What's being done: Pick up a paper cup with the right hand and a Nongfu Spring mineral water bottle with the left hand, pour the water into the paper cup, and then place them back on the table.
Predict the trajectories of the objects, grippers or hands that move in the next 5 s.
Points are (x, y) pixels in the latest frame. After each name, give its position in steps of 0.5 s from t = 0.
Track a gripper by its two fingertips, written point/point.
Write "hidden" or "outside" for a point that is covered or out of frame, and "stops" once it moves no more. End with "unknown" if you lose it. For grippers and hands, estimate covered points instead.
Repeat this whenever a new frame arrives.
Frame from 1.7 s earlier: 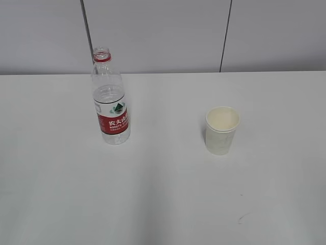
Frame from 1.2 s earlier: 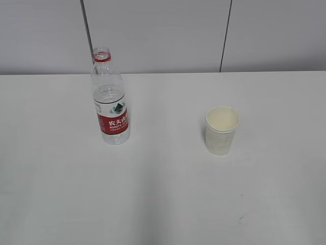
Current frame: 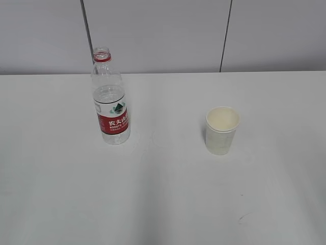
robot's left gripper: outside outside outside outside outside outside outside outside outside/(9, 97) (9, 108)/(36, 117) (13, 111)/(39, 119)
robot's right gripper: outside outside outside outside outside outside outside (306, 98)/outside (287, 110)/(317, 100) (257, 131)/(282, 119) (239, 152)/(259, 141)

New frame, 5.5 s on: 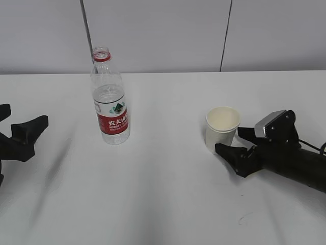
clear water bottle with red label: (110, 100) (110, 100) (110, 100) (110, 100) (110, 99) (110, 99) (108, 98) (107, 95) (105, 90) (104, 90) (100, 87)
white paper cup: (222, 130) (221, 126) (221, 126) (221, 126) (217, 126) (212, 127) (205, 125) (192, 124) (176, 131) (169, 131) (166, 125)
robot's left gripper: (13, 111)/(39, 119) (17, 118)/(42, 126) (23, 117)/(48, 125) (44, 116)/(65, 125) (87, 108)/(105, 118) (107, 106)/(125, 116) (108, 111)/(123, 118) (108, 109)/(120, 116) (103, 97)/(114, 107) (98, 89)/(108, 103) (93, 82)/(102, 97)
robot's right gripper: (219, 148)/(238, 133) (209, 136)/(226, 119) (210, 137)/(223, 124) (210, 137)/(222, 124) (209, 137)/(222, 124) (207, 137)/(219, 124) (190, 139)/(202, 125) (182, 137)/(193, 123) (166, 146)/(175, 129) (160, 147)/(168, 129) (157, 137)/(166, 119)

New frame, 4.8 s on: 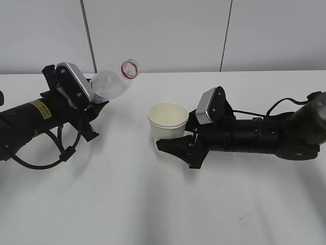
clear water bottle with red label: (102, 90) (97, 84) (97, 81) (98, 79) (98, 78) (99, 77) (100, 75) stops
white paper cup: (168, 128) (163, 122) (158, 122) (154, 122) (151, 121) (151, 120) (151, 120) (151, 122) (151, 127) stops
robot's left gripper: (95, 85)/(105, 99) (90, 74)/(99, 89) (90, 67)/(98, 83) (90, 65)/(98, 81) (88, 64)/(95, 80) (87, 62)/(93, 78) (87, 59)/(92, 75) (87, 58)/(92, 74) (87, 56)/(91, 72) stops
robot's right gripper: (159, 143)/(168, 125) (154, 137)/(163, 120) (148, 134)/(158, 117) (142, 136)/(153, 119) (142, 136)/(153, 119) (142, 132)/(152, 115) (144, 134)/(154, 117) (144, 136)/(154, 119) (145, 143)/(154, 124) stops

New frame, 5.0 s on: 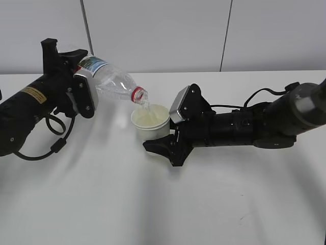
clear water bottle with red label: (99, 73) (100, 75) (90, 61) (94, 65) (102, 79) (106, 91) (109, 95) (112, 97) stops
white paper cup: (151, 128) (151, 118) (159, 100) (181, 81) (197, 84) (200, 94) (199, 101) (198, 103) stops
robot's left gripper: (85, 55)/(89, 71) (90, 62)/(98, 77) (82, 68)/(97, 77) (93, 80)/(108, 85) (104, 95)/(118, 100) (107, 107)/(120, 112) (111, 110)/(123, 115) (115, 112)/(127, 117) (117, 113)/(130, 119) (116, 111)/(132, 119) (96, 117)/(117, 125)
robot's right gripper: (146, 144)/(155, 125) (143, 132)/(153, 115) (149, 112)/(162, 98) (168, 87)/(185, 78) (182, 92)/(201, 87) (190, 103)/(208, 98) (187, 107)/(205, 101) (186, 109)/(204, 103) (185, 111)/(203, 104) (185, 120)/(207, 112) (195, 118)/(218, 110)

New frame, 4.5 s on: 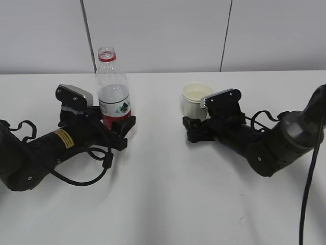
robot's left gripper: (115, 111)/(132, 119) (95, 117)/(116, 125) (62, 120)/(87, 125) (16, 115)/(43, 117) (24, 98)/(49, 100) (13, 76)/(39, 78) outside/(20, 61) outside/(3, 43) outside outside outside
robot's right gripper: (186, 120)/(207, 112) (196, 119)/(219, 110) (212, 119)/(236, 113) (259, 107)/(284, 106) (253, 100)/(277, 99) (261, 78)/(287, 77) (272, 66)/(300, 64) (283, 28)/(313, 27) (325, 43)/outside outside outside

